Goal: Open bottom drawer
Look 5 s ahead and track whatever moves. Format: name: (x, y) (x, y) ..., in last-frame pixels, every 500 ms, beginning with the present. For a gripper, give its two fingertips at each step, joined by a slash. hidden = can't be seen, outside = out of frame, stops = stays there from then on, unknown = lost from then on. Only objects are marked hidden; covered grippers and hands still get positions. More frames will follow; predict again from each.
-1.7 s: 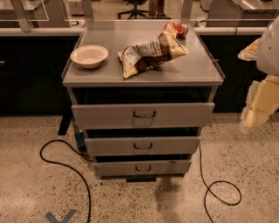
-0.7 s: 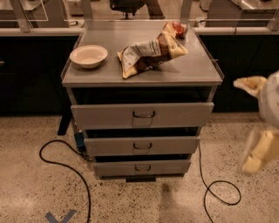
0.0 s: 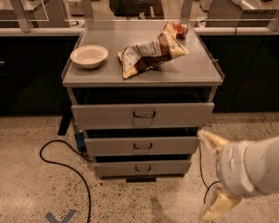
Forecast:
robot gripper with yellow fingers: (199, 132)/(204, 219) (194, 139)/(198, 221) (184, 144)/(189, 221) (188, 144)/(193, 221) (191, 155)/(194, 221) (195, 173)/(196, 221) (196, 183)/(196, 221) (196, 183)/(194, 221) (195, 180)/(191, 221) (192, 178)/(188, 220) (187, 172)/(183, 213)

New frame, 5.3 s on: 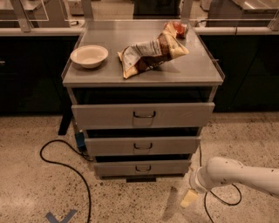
robot gripper with yellow fingers: (190, 168)/(183, 206) (187, 165)/(181, 202) (184, 162)/(178, 199) (180, 160)/(174, 195) (176, 157)/(170, 191) (169, 162)/(163, 193) (170, 162)/(163, 193) (169, 161)/(161, 191) (168, 160)/(159, 189) (167, 159)/(157, 188) (167, 159)/(156, 187)

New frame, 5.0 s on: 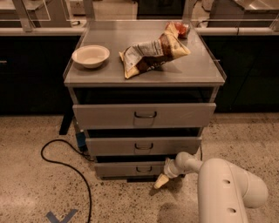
gray drawer with black handle: (143, 154) (143, 154) (143, 154) (143, 157) (143, 162) (143, 164) (143, 166) (143, 167) (143, 171) (143, 175) (142, 176)
robot gripper with yellow fingers: (167, 159)/(156, 187) (166, 158)/(154, 186) (164, 158)/(153, 183) (162, 162)/(154, 178) (160, 166)/(155, 179) (159, 169)/(156, 180) (158, 171)/(156, 181) (158, 173)/(157, 183) (159, 178)/(157, 187) (160, 183)/(158, 191) (160, 184)/(158, 192)

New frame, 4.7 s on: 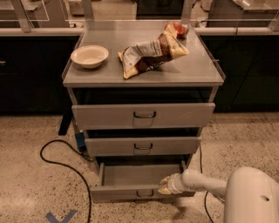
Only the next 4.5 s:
gray drawer with black handle: (143, 175) (142, 176) (143, 179) (143, 181) (143, 185) (143, 189) (143, 192) stops
robot gripper with yellow fingers: (160, 183)/(158, 191) (160, 184)/(158, 193) (160, 187)/(159, 195) (161, 190)/(159, 199) (161, 194)/(159, 203) (162, 199)/(160, 208) (162, 201)/(160, 211) (162, 201)/(160, 211) (163, 200)/(160, 211) (168, 193)/(161, 220)

